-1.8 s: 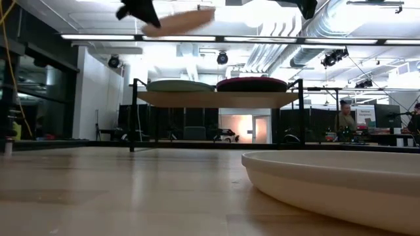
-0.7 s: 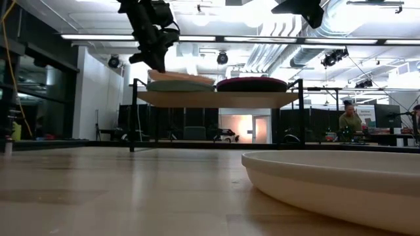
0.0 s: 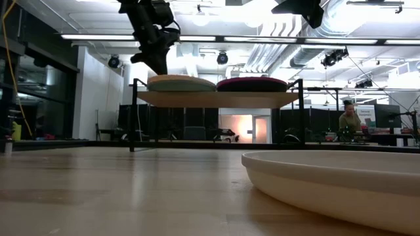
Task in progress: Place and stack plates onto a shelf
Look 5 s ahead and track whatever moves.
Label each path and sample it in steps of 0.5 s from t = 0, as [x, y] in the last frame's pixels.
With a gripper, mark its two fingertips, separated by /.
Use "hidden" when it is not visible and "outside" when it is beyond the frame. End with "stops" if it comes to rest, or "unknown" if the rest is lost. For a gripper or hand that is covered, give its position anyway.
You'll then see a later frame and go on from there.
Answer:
robot's left gripper: [162, 77]/[164, 75] [181, 51]/[187, 44] outside outside stops
robot's right gripper: outside/[272, 11] outside/[269, 9] outside outside outside outside outside outside outside [343, 101]/[353, 121] [349, 112]/[355, 120]

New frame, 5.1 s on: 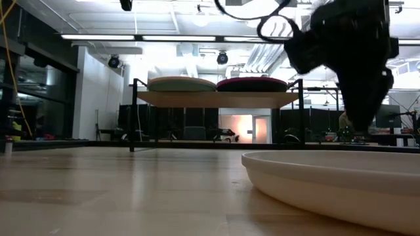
cream plate: [367, 186] [364, 185] [360, 184] [348, 90] [292, 21] [219, 37] [188, 66] [184, 69] [184, 75] [183, 78] [182, 79]
robot's right gripper: [352, 120]/[358, 128] [366, 161]/[372, 164] [368, 170]/[369, 170] [339, 89]/[339, 89] [307, 66]/[307, 66] [254, 41]/[254, 41] [222, 67]/[222, 67] [216, 75]/[216, 75] [214, 73]/[216, 76] [218, 52]/[226, 59] [265, 39]/[271, 50]

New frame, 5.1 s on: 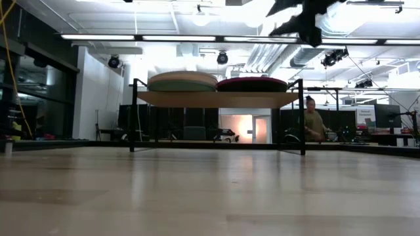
dark teal plate: hidden hidden hidden hidden hidden hidden hidden hidden hidden [251, 54] [250, 66]
robot's right gripper: [265, 25]/[269, 38] outside outside outside outside outside outside outside [348, 72]/[348, 72] [274, 33]/[274, 33] [280, 68]/[280, 68]

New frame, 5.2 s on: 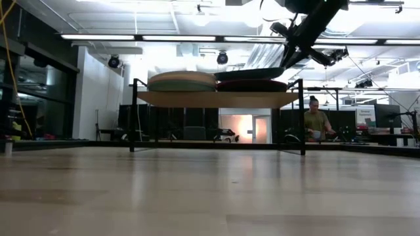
robot's left gripper: outside outside outside outside outside outside [109, 17]/[109, 17] stops
robot's right gripper: [281, 71]/[281, 71] [276, 66]/[283, 71] [289, 31]/[298, 41] outside/[282, 14] outside outside outside outside [322, 10]/[322, 10] [344, 20]/[344, 20] [349, 39]/[349, 39]

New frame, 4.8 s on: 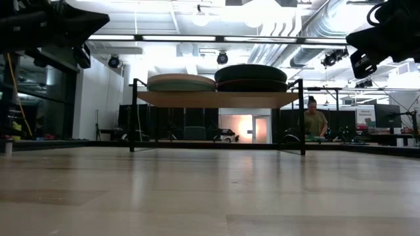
robot's left gripper: [108, 17]/[108, 17] [109, 18]/[109, 18] [109, 18]/[109, 18] [111, 35]/[111, 35] [107, 37]/[107, 37] [107, 43]/[107, 43] stops

